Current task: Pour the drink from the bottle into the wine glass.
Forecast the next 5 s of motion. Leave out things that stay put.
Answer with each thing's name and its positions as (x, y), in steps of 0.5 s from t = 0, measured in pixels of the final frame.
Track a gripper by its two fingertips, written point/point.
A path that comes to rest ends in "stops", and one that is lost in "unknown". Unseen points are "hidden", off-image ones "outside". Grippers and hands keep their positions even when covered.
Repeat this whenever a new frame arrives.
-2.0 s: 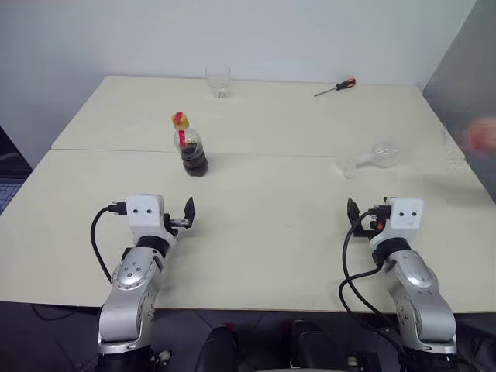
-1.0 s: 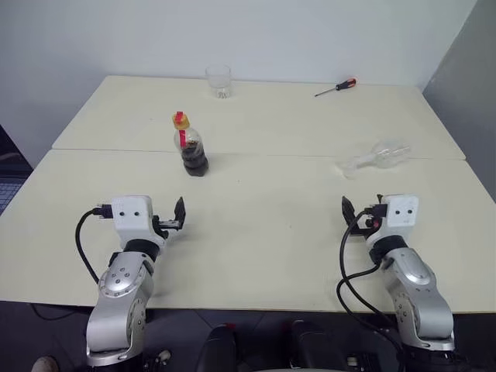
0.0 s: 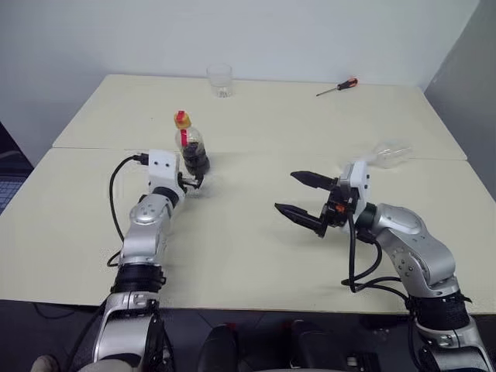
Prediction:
plastic bottle of dark drink: (190, 148) (190, 148) (190, 148) (195, 148) (212, 149) (237, 161) (246, 166) (250, 175) (254, 187) (247, 181) (240, 175)
yellow bottle cap with red tape: (181, 120) (181, 120) (182, 119) (188, 120) (206, 121) (234, 130) (246, 133) (249, 137) (248, 145) (241, 143) (233, 140)
left gripper: (171, 166)/(204, 167) (176, 148)/(210, 150) (178, 144)/(211, 145) (182, 144)/(210, 147) (201, 145)/(226, 151) (233, 157)/(252, 168) (245, 162)/(263, 175) (256, 173)/(270, 188) (267, 187)/(276, 202) (254, 177)/(268, 192) (242, 167)/(260, 181)
right gripper: (274, 205)/(290, 174) (266, 174)/(285, 149) (260, 165)/(282, 140) (260, 162)/(282, 138) (255, 154)/(277, 132) (237, 142)/(258, 122) (231, 136)/(245, 125) (236, 142)/(243, 129) (238, 154)/(238, 136) (231, 149)/(238, 127) (224, 143)/(239, 118)

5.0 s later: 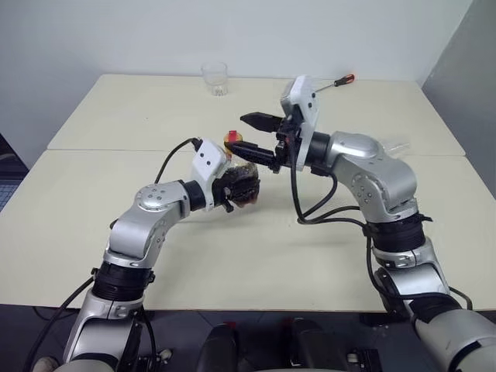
plastic bottle of dark drink: (240, 175) (241, 176) (241, 176) (241, 183) (241, 199) (242, 198) (242, 194) (242, 190) (242, 187) stops
yellow bottle cap with red tape: (233, 140) (234, 141) (234, 140) (235, 147) (238, 161) (239, 161) (239, 158) (239, 155) (239, 150) stops
left gripper: (242, 167)/(260, 181) (242, 167)/(260, 181) (242, 167)/(260, 181) (246, 176)/(260, 190) (256, 195)/(263, 211) (256, 192)/(263, 208) (255, 188)/(264, 203) (253, 185)/(262, 200) (252, 182)/(261, 197) stops
right gripper: (224, 143)/(239, 118) (218, 145)/(233, 123) (220, 144)/(229, 128) (222, 151)/(226, 137) (227, 167)/(225, 153) (238, 159)/(240, 133) (240, 152)/(251, 128) (238, 154)/(250, 129) (253, 154)/(266, 132) (248, 161)/(257, 139) (232, 139)/(246, 118)

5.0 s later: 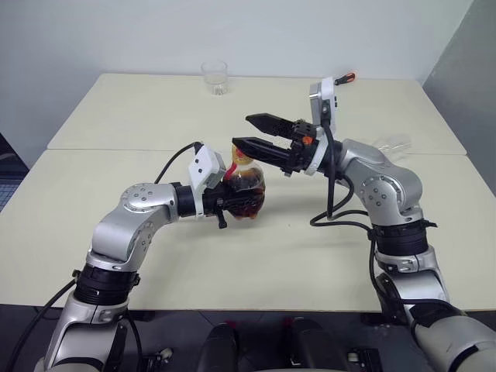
plastic bottle of dark drink: (244, 184) (245, 183) (245, 182) (245, 182) (245, 182) (246, 181) (244, 184) (247, 190) (249, 188) (249, 188) (186, 150)
yellow bottle cap with red tape: (242, 149) (242, 147) (243, 146) (243, 146) (244, 146) (244, 146) (246, 133) (281, 126) (313, 177) (333, 207) (333, 207)
left gripper: (254, 180)/(263, 195) (255, 179)/(264, 193) (255, 178)/(264, 193) (255, 178)/(264, 193) (255, 178)/(265, 193) (256, 178)/(265, 193) (254, 180)/(263, 195) (259, 186)/(267, 202) (261, 184)/(269, 200) (260, 184)/(269, 200) (185, 148)/(205, 159)
right gripper: (232, 139)/(246, 118) (232, 156)/(244, 130) (234, 155)/(246, 129) (238, 154)/(248, 131) (238, 150)/(245, 133) (237, 146)/(242, 133) (240, 134)/(244, 122) (275, 129)/(280, 117) (307, 174)/(316, 170) (322, 196)/(353, 195) (272, 195)/(295, 171)

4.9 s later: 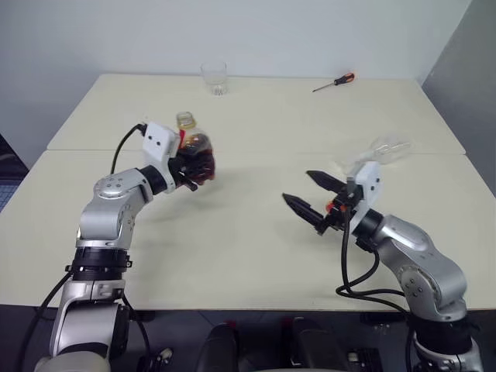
plastic bottle of dark drink: (195, 151) (152, 146) (155, 150) (156, 152) (156, 152) (156, 152) (156, 152) (156, 152) (156, 152) (147, 154) (150, 154)
clear wine glass: (376, 154) (379, 155) (379, 155) (379, 155) (379, 155) (376, 154) (376, 154) (376, 154) (375, 151) (304, 118) (262, 135)
left gripper: (196, 148)/(214, 160) (143, 149)/(170, 155) (143, 146)/(177, 151) (136, 159)/(173, 164) (173, 178)/(203, 191) (228, 192)/(251, 215) (250, 195)/(269, 222) (258, 193)/(274, 223) (259, 194)/(275, 224) (230, 178)/(250, 204) (205, 186)/(232, 206)
right gripper: (282, 194)/(306, 171) (233, 199)/(252, 171) (230, 194)/(250, 166) (227, 192)/(249, 165) (257, 185)/(280, 161) (338, 157)/(366, 156) (368, 145)/(401, 154) (361, 139)/(397, 149) (361, 145)/(380, 144) (295, 133)/(305, 133) (258, 151)/(267, 151)

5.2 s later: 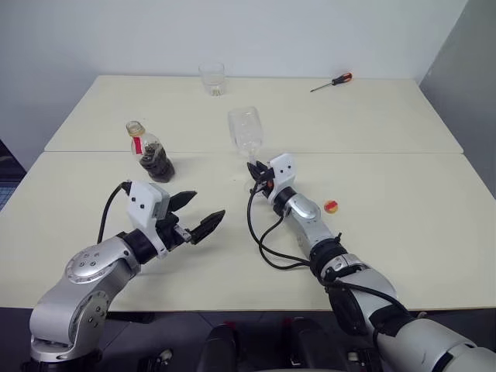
plastic bottle of dark drink: (153, 153) (154, 153) (154, 153) (154, 153) (154, 153) (154, 153) (154, 153) (154, 153) (154, 153) (161, 151) (201, 112)
clear wine glass: (250, 147) (260, 158) (259, 154) (257, 157) (262, 160) stops
left gripper: (197, 192)/(226, 210) (197, 191)/(226, 209) (197, 188)/(226, 207) (197, 188)/(226, 207) (198, 186)/(226, 206) (188, 181)/(217, 199) (136, 158)/(171, 165) (140, 151)/(176, 157) (146, 145)/(182, 149) (147, 149)/(173, 153) (196, 109)/(216, 122)
right gripper: (247, 162)/(257, 161) (253, 172)/(263, 170) (253, 170)/(263, 167) (251, 174)/(263, 170) (259, 187)/(278, 175) (272, 199)/(290, 181) (276, 215)/(291, 186) (272, 212)/(286, 181) (269, 207)/(284, 177) (268, 205)/(284, 176) (288, 184)/(303, 159)

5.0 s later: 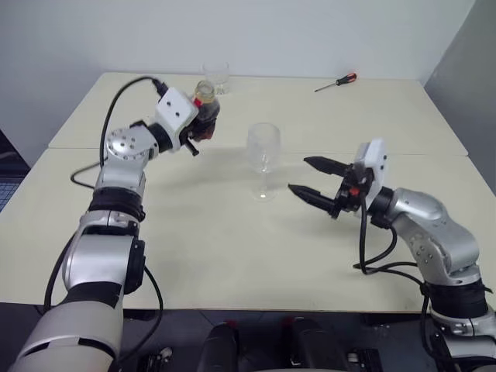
plastic bottle of dark drink: (201, 112) (217, 105) (222, 103) (227, 101) (231, 99) (233, 99) (234, 97) (232, 96) (231, 95) (231, 92) (232, 91)
left gripper: (196, 109)/(216, 122) (209, 98)/(222, 120) (217, 91)/(224, 116) (226, 84)/(226, 113) (230, 83)/(228, 111) (235, 83)/(228, 111) (237, 81)/(228, 109) (236, 81)/(226, 108) (235, 79)/(225, 106) (236, 77)/(225, 104) (236, 75)/(225, 102)
right gripper: (288, 184)/(303, 159) (299, 168)/(315, 145) (299, 163)/(316, 139) (300, 158)/(317, 134) (297, 152)/(315, 128) (294, 144)/(312, 121) (291, 138)/(309, 115) stops

